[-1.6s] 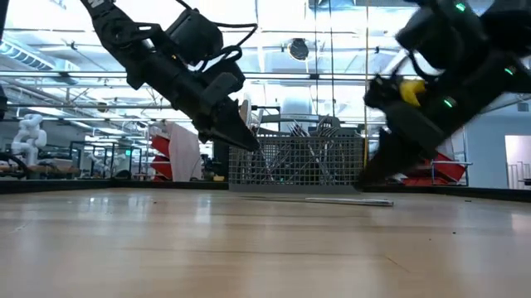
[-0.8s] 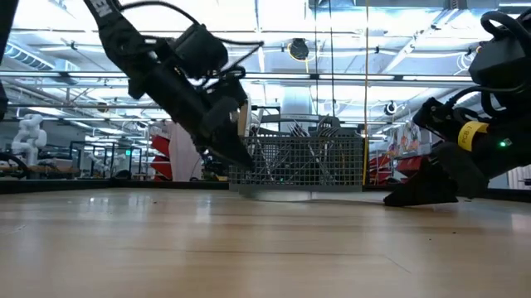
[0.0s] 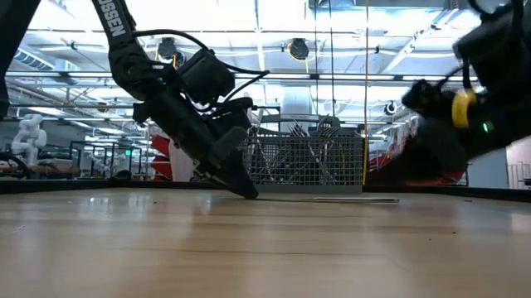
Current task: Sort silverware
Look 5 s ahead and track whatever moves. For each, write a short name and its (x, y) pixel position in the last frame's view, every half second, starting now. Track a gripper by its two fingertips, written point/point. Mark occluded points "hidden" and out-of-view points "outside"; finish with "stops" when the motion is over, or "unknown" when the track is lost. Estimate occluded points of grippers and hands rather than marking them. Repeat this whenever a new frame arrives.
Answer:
robot's left gripper: (250, 199)/(253, 199) (249, 200)/(252, 199) (253, 191)/(257, 190) (278, 143)/(280, 138) (265, 188)/(266, 187) (266, 202)/(267, 202) (279, 172)/(280, 172) (272, 202)/(274, 203) (267, 215)/(269, 215) stops
robot's right gripper: (370, 183)/(375, 182) (386, 200)/(390, 195) (396, 213)/(394, 205) (394, 212)/(393, 203) (393, 211)/(392, 202) (393, 210)/(392, 201) (393, 210)/(392, 202) (393, 211)/(392, 202) (368, 157)/(371, 163) (389, 194)/(392, 199) (393, 225)/(395, 223)

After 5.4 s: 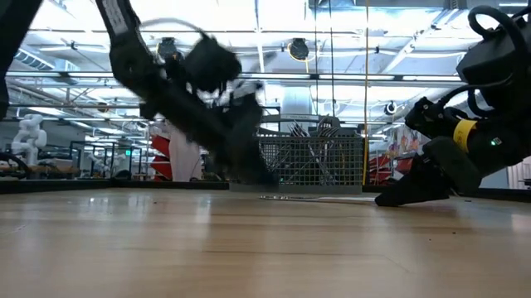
silver table knife: (332, 199) (324, 186) (296, 158) (288, 114) (292, 74) (287, 66) (286, 67) (286, 67) (286, 67) (287, 72) (282, 71)
robot's left gripper: (275, 187)/(278, 185) (266, 118)/(269, 117) (262, 117)/(265, 115) (235, 80)/(238, 78) (225, 70)/(228, 69) (242, 28)/(247, 31) (280, 25)/(283, 26) (291, 40)/(291, 35) (298, 62)/(296, 60) (299, 73)/(299, 72) (296, 81)/(296, 81)
robot's right gripper: (395, 224)/(395, 222) (378, 193)/(379, 193) (341, 152)/(343, 152) (326, 104)/(328, 103) (330, 70)/(332, 69) (326, 60)/(327, 58) (324, 60)/(326, 59) (324, 61)/(326, 59) (323, 60)/(324, 58) (323, 61)/(324, 59) (337, 51)/(337, 51)

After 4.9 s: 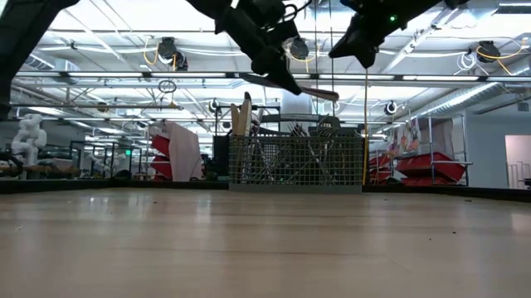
silver table knife: (289, 86) (255, 8) (216, 35) (229, 76) (241, 101) (244, 114) (243, 119) (243, 120) (178, 184) (114, 192) (114, 194)
robot's left gripper: (298, 89)/(298, 89) outside (225, 31)/(226, 30) (242, 71)/(243, 70) (251, 87)/(252, 86) (250, 95)/(251, 94) (248, 99)/(251, 97) (251, 98)/(253, 96) (256, 98)/(257, 97) (243, 63)/(245, 62) (169, 123)/(170, 122)
robot's right gripper: (328, 57)/(328, 57) (346, 32)/(346, 31) (343, 32)/(343, 32) (342, 33)/(342, 33) (339, 31)/(339, 31) (337, 29)/(337, 29) (337, 29)/(337, 29) (337, 25)/(337, 25) (304, 46)/(304, 46) (317, 16)/(318, 17) (318, 27)/(321, 31)

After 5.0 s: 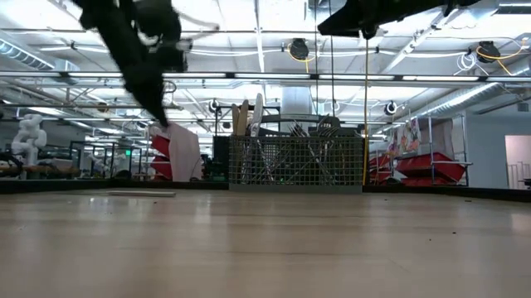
silver table knife: (114, 194) (114, 194) (125, 194) (154, 194) (164, 194) (164, 194) (164, 194) (165, 194) (183, 194) (212, 194) (239, 195)
robot's left gripper: (169, 123)/(170, 122) (137, 174)/(132, 176) (131, 196)/(125, 200) (169, 189)/(169, 189) (216, 139)/(216, 139) (171, 123)/(171, 123) (171, 83)/(171, 83) (167, 90)/(167, 90) (165, 90)/(165, 90) (170, 97)/(170, 97) (189, 153)/(189, 153)
robot's right gripper: (318, 27)/(321, 31) (315, 33)/(318, 37) (315, 34)/(318, 39) (324, 34)/(329, 36) (338, 72)/(340, 77) (257, 114)/(258, 115) (184, 164)/(188, 162) (204, 218)/(208, 216) (217, 218)/(218, 217) (247, 189)/(247, 189) (281, 200)/(281, 200)

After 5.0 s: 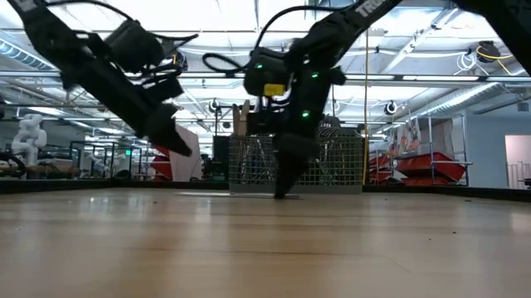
silver table knife: (239, 195) (287, 196) (300, 197) (305, 197) (307, 197) (307, 197) (309, 197) (327, 194) (318, 178) (312, 173) (307, 172)
robot's left gripper: (189, 153)/(189, 153) (223, 175)/(223, 175) (248, 199)/(248, 199) (242, 216)/(242, 215) (241, 216)/(241, 216) (242, 216)/(242, 216) (243, 214)/(243, 214) (258, 141)/(259, 139) (285, 136)/(289, 133) (306, 137)/(310, 133) (325, 154)/(328, 148)
robot's right gripper: (281, 200)/(281, 200) (326, 196)/(326, 196) (332, 197)/(332, 197) (323, 150)/(320, 150) (366, 203)/(354, 198) (377, 221)/(373, 217) (368, 220)/(367, 219) (382, 200)/(382, 199) (358, 172)/(358, 171) (356, 169)/(355, 167) (352, 166)/(351, 164)

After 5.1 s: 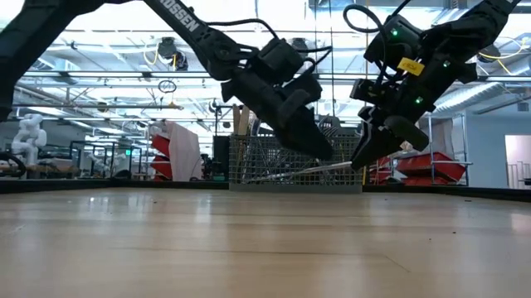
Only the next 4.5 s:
silver table knife: (306, 171) (299, 165) (300, 162) (298, 123) (281, 81) (252, 76) (243, 93) (248, 106) (249, 116) (247, 142)
robot's left gripper: (327, 156)/(331, 150) (331, 165)/(335, 164) (331, 161)/(332, 161) (323, 126)/(324, 126) (293, 42)/(296, 41) (253, 58)/(256, 58) (246, 84)/(249, 83) (250, 93)/(253, 92) (252, 97)/(259, 96) (237, 79)/(249, 81)
robot's right gripper: (353, 166)/(351, 164) (347, 160)/(345, 158) (346, 156)/(345, 154) (372, 117)/(376, 113) (382, 105)/(386, 103) (382, 106)/(386, 103) (379, 102)/(384, 101) (377, 99)/(381, 98) (374, 95)/(379, 94) (373, 94)/(378, 93)

